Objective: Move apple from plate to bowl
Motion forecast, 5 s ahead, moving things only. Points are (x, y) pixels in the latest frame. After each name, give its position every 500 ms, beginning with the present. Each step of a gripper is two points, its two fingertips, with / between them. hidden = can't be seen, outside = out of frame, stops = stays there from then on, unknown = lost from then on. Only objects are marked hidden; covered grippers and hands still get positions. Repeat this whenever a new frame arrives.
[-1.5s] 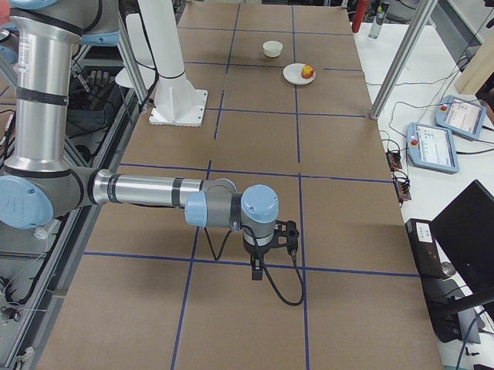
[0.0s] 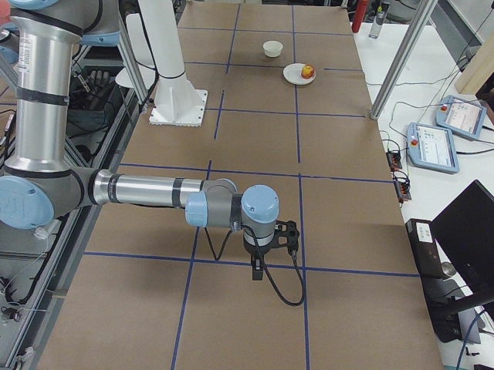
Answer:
red-yellow apple: (307, 72) (307, 72) (307, 72) (307, 72) (308, 71) (309, 68) (311, 65) (311, 55) (299, 37) (288, 23) (283, 31)
right gripper: outside (310, 32)/(309, 28) (310, 45)/(308, 40) (310, 60)/(308, 54) (310, 71)/(307, 66) (311, 68)/(308, 63) (312, 65)/(310, 61) (310, 56)/(309, 52) (297, 38)/(296, 34) (285, 25)/(285, 21) (281, 32)/(281, 28)

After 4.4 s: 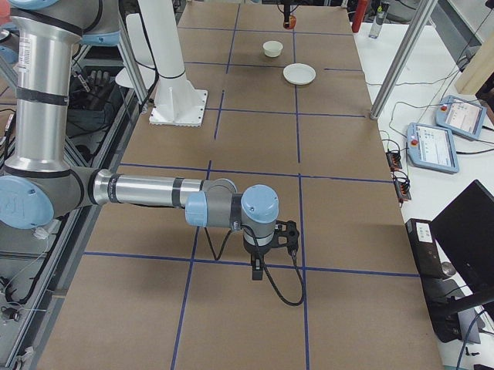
red-yellow apple: (289, 22) (284, 29) (279, 37) (274, 45) (273, 46) stops
right gripper: (286, 23)/(286, 19) (282, 31)/(282, 26) (277, 38)/(277, 34) (272, 45)/(272, 41) (272, 45)/(271, 40) (272, 45)/(271, 40) outside outside outside outside outside

